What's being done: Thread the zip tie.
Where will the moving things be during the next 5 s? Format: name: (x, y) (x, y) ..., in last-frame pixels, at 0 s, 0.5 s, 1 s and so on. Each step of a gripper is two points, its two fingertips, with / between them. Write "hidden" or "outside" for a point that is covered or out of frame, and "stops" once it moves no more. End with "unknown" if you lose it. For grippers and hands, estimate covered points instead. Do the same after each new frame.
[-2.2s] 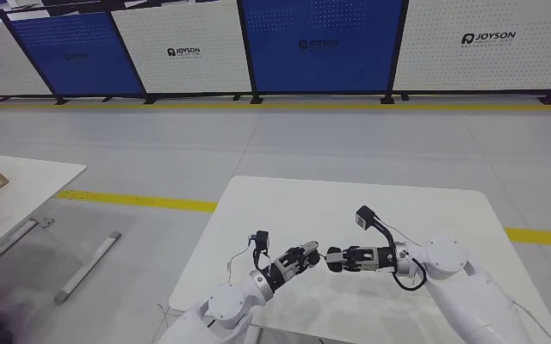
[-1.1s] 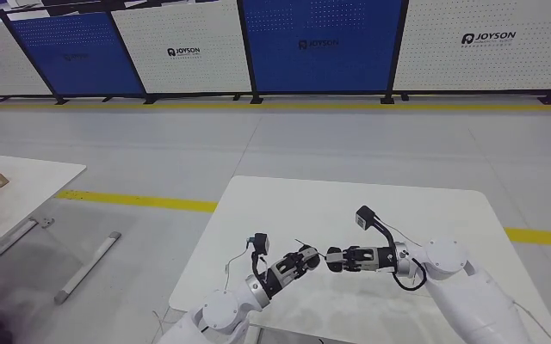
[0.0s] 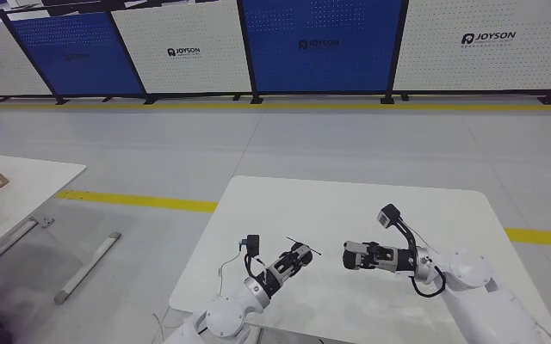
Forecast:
black zip tie: (304, 246) (301, 239) (295, 230) (296, 231) (303, 240) (303, 241) (296, 226) (288, 222) (280, 212) (290, 219) (295, 226)
robot's left gripper: (310, 245)/(310, 244) (308, 242)/(308, 242) (296, 224)/(296, 224) (301, 228)/(301, 228) (309, 239)/(309, 239) (310, 242)/(311, 242) (303, 225)/(303, 225) (291, 218)/(291, 218) (281, 207)/(280, 207) (300, 219)/(300, 219) (300, 222)/(300, 222)

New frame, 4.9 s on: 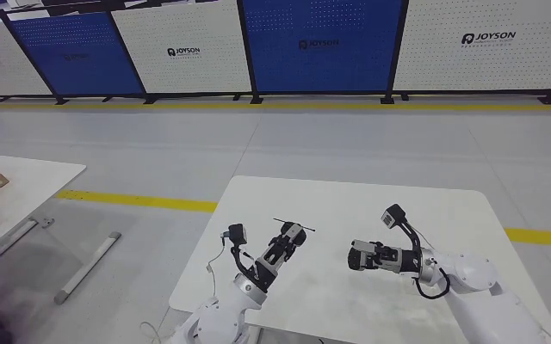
black zip tie: (294, 224) (299, 232) (298, 232) (299, 238) (299, 237) (298, 234) (298, 230) (302, 233) (308, 238) (310, 241) (311, 242)
robot's left gripper: (300, 222)/(300, 222) (305, 230)/(306, 230) (305, 230)/(305, 230) (304, 240)/(305, 240) (306, 240)/(306, 239) (306, 242)/(306, 242) (305, 229)/(305, 229) (303, 229)/(303, 229) (315, 238)/(315, 238) (315, 240)/(316, 240) (317, 242)/(317, 242)

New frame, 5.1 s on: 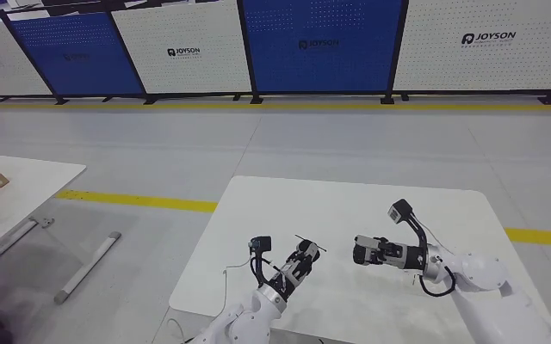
robot's right gripper: (357, 239)/(353, 253) (371, 226)/(376, 245) (371, 226)/(392, 243) (373, 222)/(401, 243) (373, 222)/(401, 243) (376, 235)/(413, 252) (383, 231)/(421, 249) (396, 233)/(440, 249) (397, 237)/(444, 252) stops

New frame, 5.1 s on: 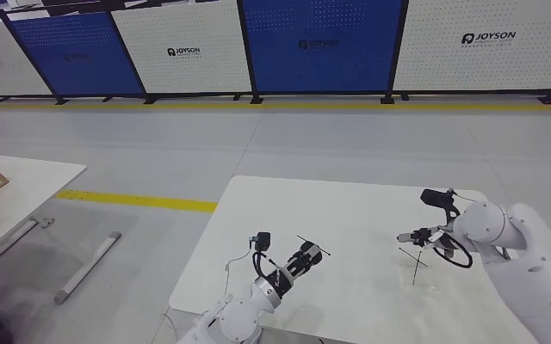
robot's right gripper: (397, 238)/(446, 251) (395, 243)/(443, 256) (394, 248)/(442, 258) (396, 250)/(442, 258) (409, 258)/(429, 262) (410, 263)/(427, 267) (413, 266)/(422, 268) (409, 266)/(426, 269) (413, 267)/(423, 269) (416, 267)/(417, 267) (416, 263)/(416, 263)

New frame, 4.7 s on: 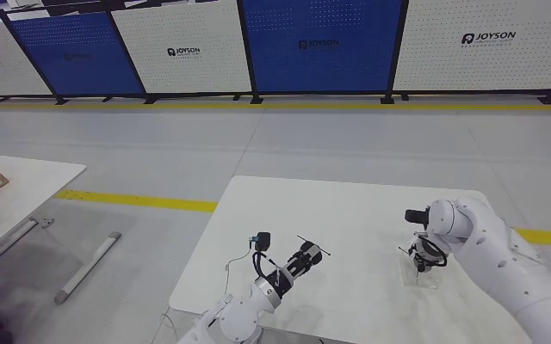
black zip tie: (418, 268) (423, 260) (425, 253) (427, 245) (428, 237) (416, 243) (404, 248) (395, 250) (390, 251) stops
robot's left gripper: (320, 244)/(320, 244) (320, 244)/(320, 244) (320, 244)/(320, 244) (320, 244)/(320, 244) (320, 244)/(320, 244) (320, 244)/(320, 244) (320, 244)/(320, 244) (320, 244)/(320, 244) (320, 244)/(320, 244) (321, 243)/(321, 243) (331, 249)/(331, 249)
robot's right gripper: (415, 266)/(416, 266) (419, 259)/(419, 259) (424, 253)/(424, 254) (425, 233)/(425, 234) (427, 234)/(427, 234) (416, 235)/(416, 235) (407, 243)/(407, 243) (401, 243)/(401, 244) (388, 247)/(388, 247) stops

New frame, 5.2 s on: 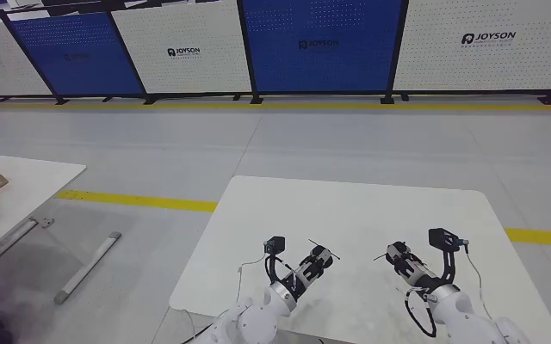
black zip tie: (390, 251) (389, 254) (391, 253) (388, 253) (375, 256) (375, 257) (375, 258) (367, 259) (364, 259) stops
robot's right gripper: (388, 247)/(388, 247) (387, 249)/(388, 250) (387, 249)/(387, 249) (390, 247)/(391, 247) (373, 251)/(373, 251) (376, 252)/(376, 252) (374, 254)/(374, 254) (364, 253)/(364, 254) stops

